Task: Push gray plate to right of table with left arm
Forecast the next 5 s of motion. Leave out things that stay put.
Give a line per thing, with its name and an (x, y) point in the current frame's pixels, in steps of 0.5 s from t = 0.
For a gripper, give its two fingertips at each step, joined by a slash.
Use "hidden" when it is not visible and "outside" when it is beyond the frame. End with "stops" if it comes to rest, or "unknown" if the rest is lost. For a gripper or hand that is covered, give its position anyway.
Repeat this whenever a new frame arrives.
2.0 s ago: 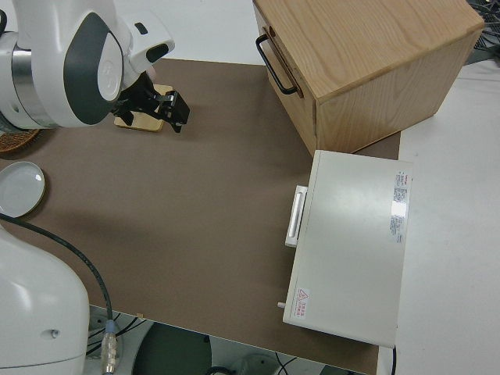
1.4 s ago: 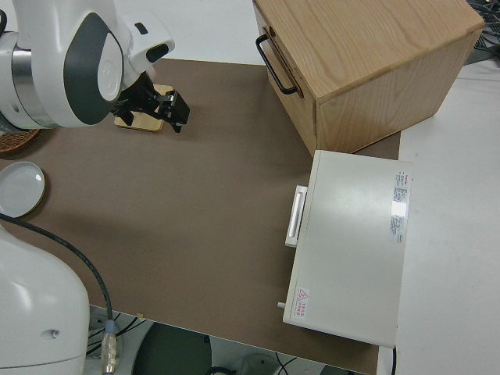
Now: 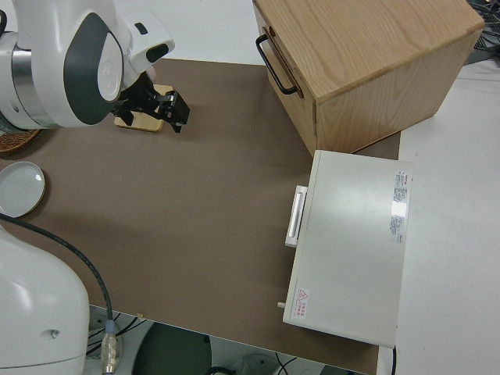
gray plate: (18, 190) (18, 190) (18, 190) (18, 190) (18, 190) (18, 190) (18, 190) (18, 190) (18, 190) (20, 192) (34, 194)

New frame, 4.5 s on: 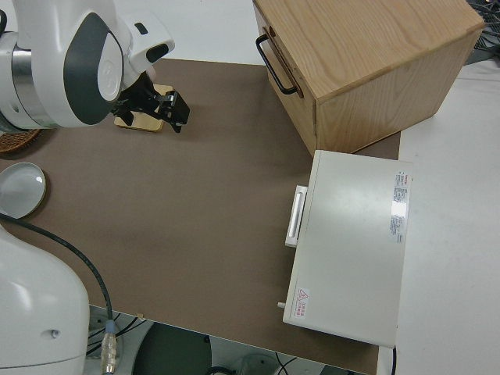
gray plate: (19, 191) (33, 194) (47, 197) (62, 199) (77, 201) (89, 202) (102, 204) (116, 205) (133, 208) (150, 210) (154, 211)
left gripper: outside outside outside (41, 201)/(38, 203) (55, 204)/(52, 205) (66, 206)/(63, 208) (79, 208)/(76, 210) (92, 211)/(89, 213) (108, 214)/(105, 215) (125, 216)/(122, 218) (132, 216)/(121, 219)

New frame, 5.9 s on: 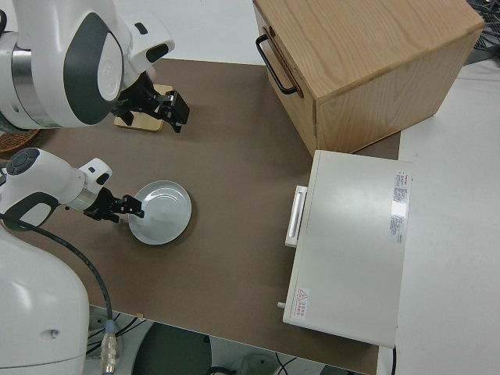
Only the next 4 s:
left gripper: (143, 215)/(118, 221) (102, 188)/(76, 192) (62, 160)/(34, 163) (34, 142)/(5, 143) outside outside outside outside outside

